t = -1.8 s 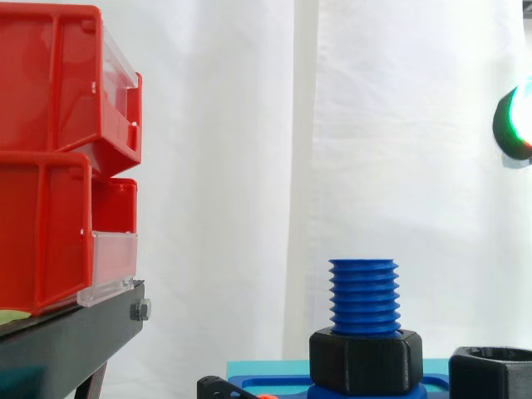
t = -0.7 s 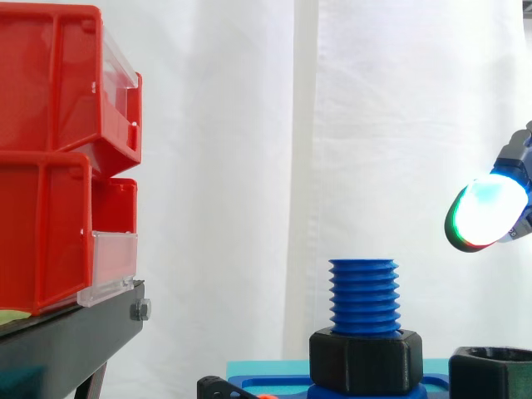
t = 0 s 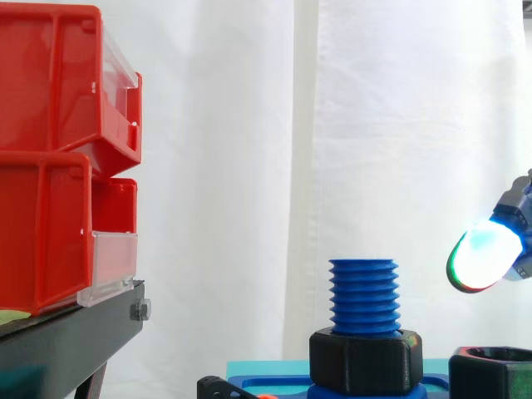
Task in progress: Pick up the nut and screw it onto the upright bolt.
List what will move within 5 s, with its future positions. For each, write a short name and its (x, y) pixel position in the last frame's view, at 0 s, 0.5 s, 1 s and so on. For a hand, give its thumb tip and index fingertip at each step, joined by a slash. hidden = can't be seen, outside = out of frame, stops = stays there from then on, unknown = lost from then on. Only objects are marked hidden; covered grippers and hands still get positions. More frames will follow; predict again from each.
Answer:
black hex nut: (500, 377) (500, 377) (500, 377) (504, 378) (510, 381) (508, 380) (498, 377) (494, 377) (493, 375) (493, 372) (496, 350)
five-fingered robot hand: (530, 199)/(464, 280) (530, 227)/(464, 303) (530, 263)/(462, 334) (530, 297)/(457, 361) (530, 316)/(459, 368) (530, 332)/(461, 368) (530, 350)/(453, 368) (530, 357)/(449, 367) (530, 353)/(448, 365) (530, 345)/(451, 362) (530, 318)/(455, 348)

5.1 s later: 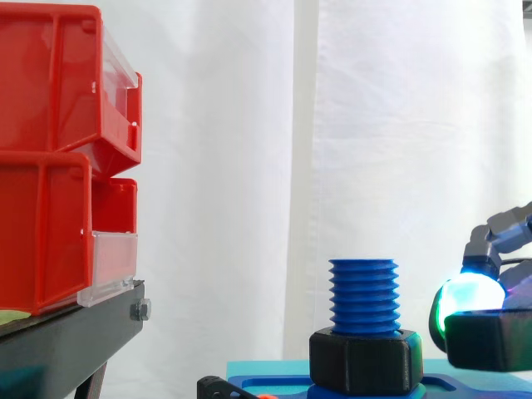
black hex nut: (497, 340) (485, 194) (465, 81) (414, 101) (370, 130) (352, 167) (357, 185) (364, 218) (366, 233) (366, 241) (366, 250)
five-fingered robot hand: (530, 307)/(455, 341) (524, 156)/(441, 222) (507, 39)/(420, 130) (459, 60)/(369, 147) (413, 92)/(329, 173) (390, 130)/(316, 202) (395, 149)/(320, 218) (404, 186)/(323, 249) (412, 202)/(325, 263) (412, 206)/(325, 263) (409, 209)/(324, 260)

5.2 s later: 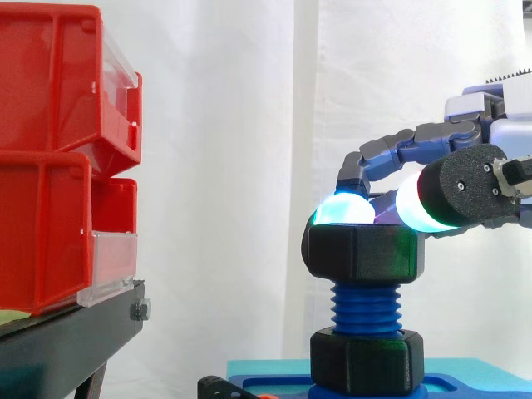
five-fingered robot hand: (407, 209)/(324, 259) (403, 197)/(320, 261) (398, 185)/(315, 262) (393, 168)/(307, 261) (390, 127)/(287, 246) (400, 93)/(276, 233) (409, 90)/(283, 237) (406, 102)/(300, 245) (404, 115)/(317, 253) (401, 133)/(346, 261) (396, 144)/(368, 256)

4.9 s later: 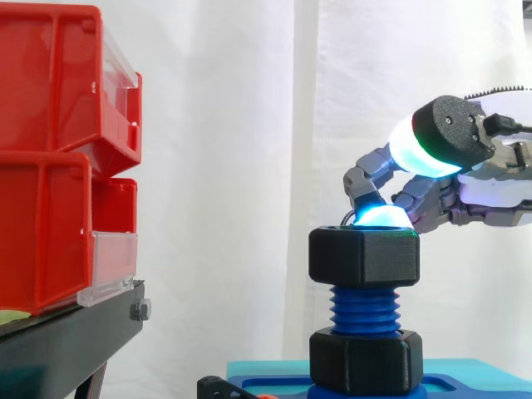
five-fingered robot hand: (399, 152)/(385, 265) (385, 113)/(299, 220) (387, 120)/(283, 234) (388, 126)/(268, 247) (390, 142)/(292, 259) (392, 157)/(316, 270) (393, 172)/(341, 282) (390, 175)/(380, 273) (371, 103)/(291, 205) (381, 71)/(262, 193) (374, 108)/(239, 236)

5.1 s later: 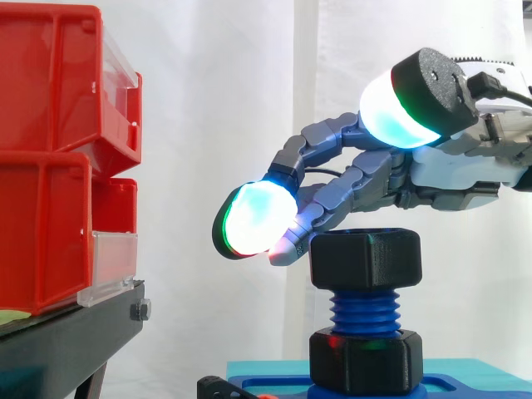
five-fingered robot hand: (371, 118)/(234, 247) (372, 120)/(234, 250) (372, 129)/(249, 258) (373, 138)/(264, 266) (375, 155)/(298, 273) (374, 169)/(353, 268) (367, 116)/(270, 225) (376, 114)/(249, 238) (387, 129)/(271, 256) (390, 143)/(289, 267) (388, 155)/(328, 266)

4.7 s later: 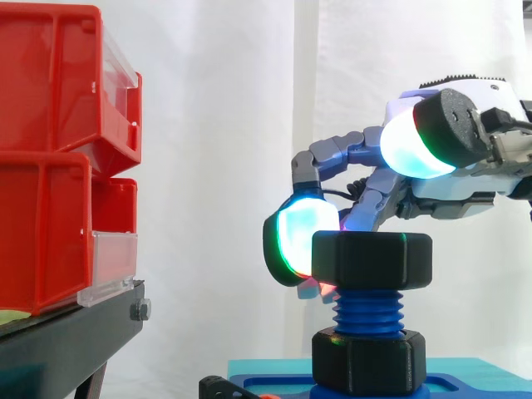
black hex nut: (372, 260) (364, 264) (362, 265) (362, 265) (362, 265) (363, 265) (370, 265) (372, 266) (367, 267) stops
five-fingered robot hand: (391, 150)/(296, 272) (386, 159)/(349, 262) (380, 141)/(348, 240) (373, 104)/(276, 206) (395, 117)/(243, 222) (415, 142)/(254, 252) (413, 149)/(274, 262) (407, 156)/(302, 266) (400, 159)/(338, 264) (396, 149)/(336, 258) (396, 132)/(298, 251)

